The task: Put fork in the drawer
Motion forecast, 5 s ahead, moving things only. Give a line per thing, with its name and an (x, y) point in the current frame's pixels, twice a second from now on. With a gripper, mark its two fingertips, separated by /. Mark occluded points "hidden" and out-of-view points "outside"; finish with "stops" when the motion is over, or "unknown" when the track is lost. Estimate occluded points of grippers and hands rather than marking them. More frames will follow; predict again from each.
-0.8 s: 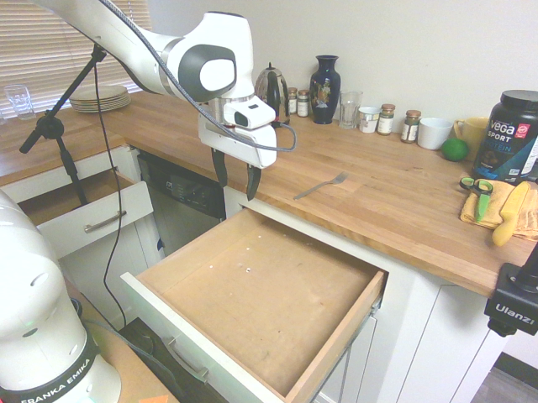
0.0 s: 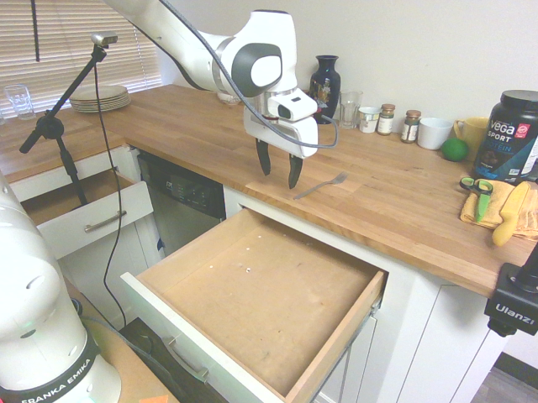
metal fork: (323, 185) (323, 185) (323, 185) (323, 185) (323, 185) (323, 185) (322, 185) (321, 184) (320, 181) (319, 166) (309, 156)
gripper: (291, 186)/(268, 173) (321, 179)/(301, 167) (336, 176)/(316, 164) (335, 183)/(316, 170) (333, 191)/(314, 178) (338, 189)/(320, 176) (335, 187)/(323, 178) (327, 184)/(323, 181) (325, 182)/(324, 182) (325, 162)/(325, 162) (316, 151)/(316, 151)

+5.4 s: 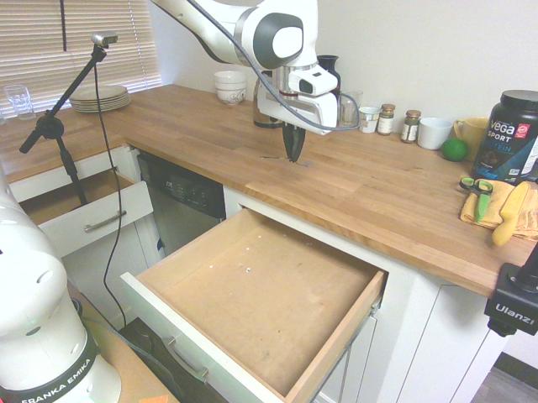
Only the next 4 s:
metal fork: (287, 160) (268, 179) (248, 198) (246, 226) (248, 255) (250, 275) (253, 289) (253, 294) (253, 299)
gripper: (294, 159)/(294, 159) (273, 178)/(273, 178) (257, 197)/(257, 197) (251, 223)/(251, 223) (256, 256)/(256, 256) (257, 276)/(257, 276) (257, 288)/(257, 288) stops

